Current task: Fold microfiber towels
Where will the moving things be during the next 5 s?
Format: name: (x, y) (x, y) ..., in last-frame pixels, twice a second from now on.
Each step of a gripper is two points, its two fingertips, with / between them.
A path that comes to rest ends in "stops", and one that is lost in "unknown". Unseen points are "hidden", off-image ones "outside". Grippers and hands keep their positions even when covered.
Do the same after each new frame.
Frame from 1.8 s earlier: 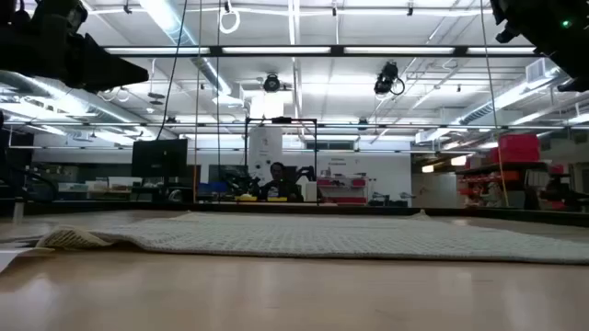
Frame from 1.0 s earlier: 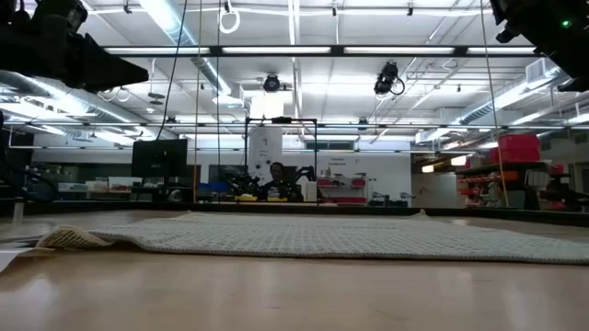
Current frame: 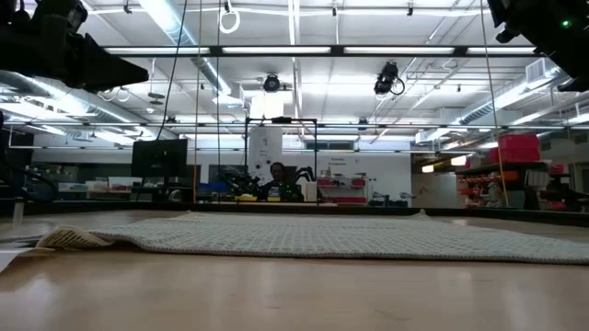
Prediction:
robot's left gripper: (149, 77)/(148, 74) (149, 73)/(148, 67) (149, 71)/(147, 63) (143, 78)/(137, 70) (122, 156)/(117, 149) (172, 162)/(172, 160) (187, 201)/(188, 200) (201, 204)/(202, 202) (196, 205)/(197, 202) stops
robot's right gripper: outside outside (436, 6)/(431, 13) (381, 74)/(379, 77) (380, 145)/(376, 154) (416, 169)/(413, 175) (430, 179)/(426, 184) (420, 181)/(419, 186) (426, 209)/(425, 212) (420, 216)/(419, 218) (415, 215)/(415, 218)

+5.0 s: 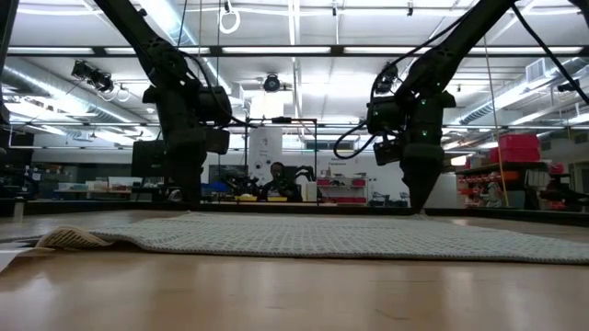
robot's left gripper: (195, 206)/(197, 202) (197, 217)/(198, 214) (204, 213)/(205, 211) (208, 211)/(210, 208) (194, 222)/(196, 221) (185, 214)/(184, 214) (186, 216)/(183, 216) (192, 216)/(187, 217) (194, 216)/(194, 216) stops

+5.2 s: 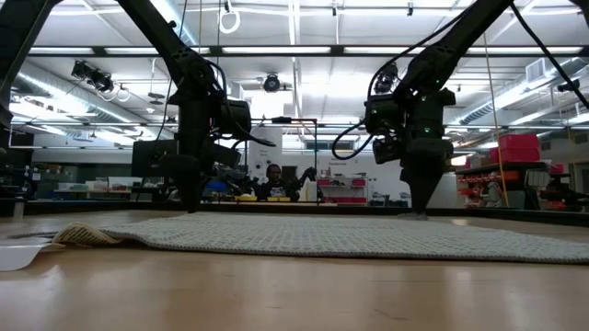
gray waffle-weave microfiber towel: (326, 234) (327, 234) (327, 233) (326, 229) (325, 220) (328, 218) (331, 217) (333, 216) (334, 215) stops
robot's left gripper: (194, 216)/(194, 216) (192, 216)/(192, 216) (193, 203)/(193, 203) (205, 181)/(205, 181) (194, 151)/(194, 151) (166, 169)/(166, 169) (152, 180)/(152, 180) (146, 179)/(146, 179) (136, 177)/(136, 177) (121, 176)/(121, 176) (110, 175)/(110, 175)
robot's right gripper: (418, 216)/(418, 216) (424, 218)/(424, 218) (428, 208)/(428, 208) (437, 198)/(437, 198) (449, 183)/(449, 183) (441, 156)/(441, 156) (459, 147)/(459, 147) (476, 143)/(476, 143) (488, 134)/(488, 134) (506, 123)/(506, 123) (528, 114)/(528, 114)

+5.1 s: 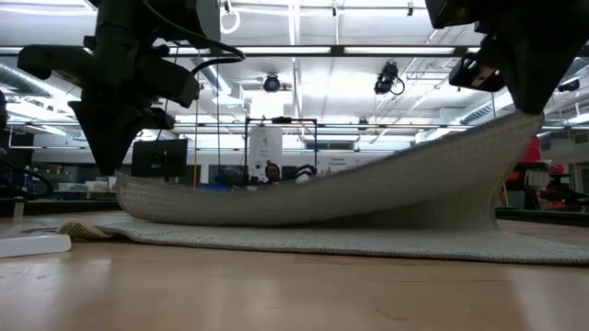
gray waffle-weave microfiber towel: (336, 212) (340, 220) (338, 223) (333, 228) (328, 233) (327, 234) (325, 234) stops
robot's left gripper: (109, 175)/(109, 175) (104, 172)/(104, 172) (96, 167)/(96, 167) (76, 190)/(76, 190) (73, 200)/(73, 200) (76, 199)/(76, 199) (53, 205)/(53, 205) (39, 234)/(39, 234) (48, 236)/(14, 229) (56, 220)/(19, 214) (71, 204)/(40, 198)
robot's right gripper: (529, 116)/(529, 116) (562, 129)/(562, 129) outside outside outside outside outside outside outside outside outside

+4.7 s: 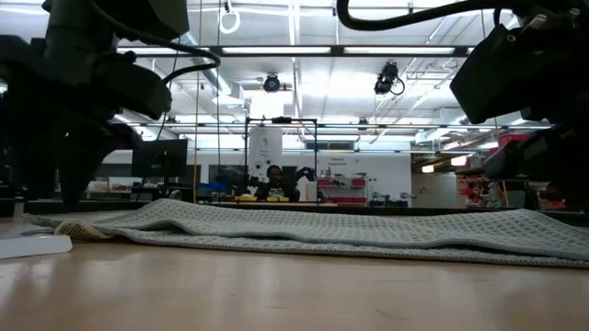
robot's left gripper: (70, 203)/(38, 196) (69, 204)/(38, 199) (66, 204)/(36, 199) (68, 203)/(38, 198) (123, 156)/(99, 147) (174, 130)/(160, 124) (198, 141)/(189, 132) (175, 172)/(161, 163) (188, 183)/(177, 176) (187, 202)/(175, 194) (191, 202)/(180, 194)
robot's right gripper: outside outside outside outside outside/(578, 205) (518, 153)/(482, 142) (514, 187)/(485, 171) (518, 187)/(484, 180) (521, 187)/(486, 182) (528, 193)/(491, 188) (532, 226)/(497, 218)

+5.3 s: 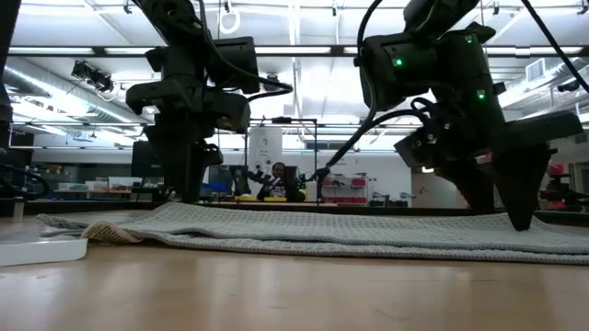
gray waffle-weave microfiber towel: (327, 234) (328, 235) (328, 235) (328, 235) (328, 235) (328, 235) (328, 235) (328, 235) (330, 233) (332, 230) (335, 224)
robot's left gripper: (192, 201)/(181, 192) (191, 219)/(181, 213) (207, 203)/(197, 202) (207, 202)/(198, 202) (192, 217)/(181, 216) (183, 225)/(172, 224) (183, 226)/(172, 224) (182, 226)/(174, 225) (176, 225)/(175, 225) (185, 210)/(184, 210) (183, 207)/(182, 207)
robot's right gripper: (525, 231)/(490, 226) (522, 232)/(488, 227) (522, 232)/(489, 227) (514, 232)/(483, 223) (513, 230)/(484, 218) (524, 230)/(492, 222) (517, 230)/(496, 227) (506, 229)/(504, 229) (508, 229)/(508, 229) (500, 223)/(500, 223) (517, 216)/(517, 216)

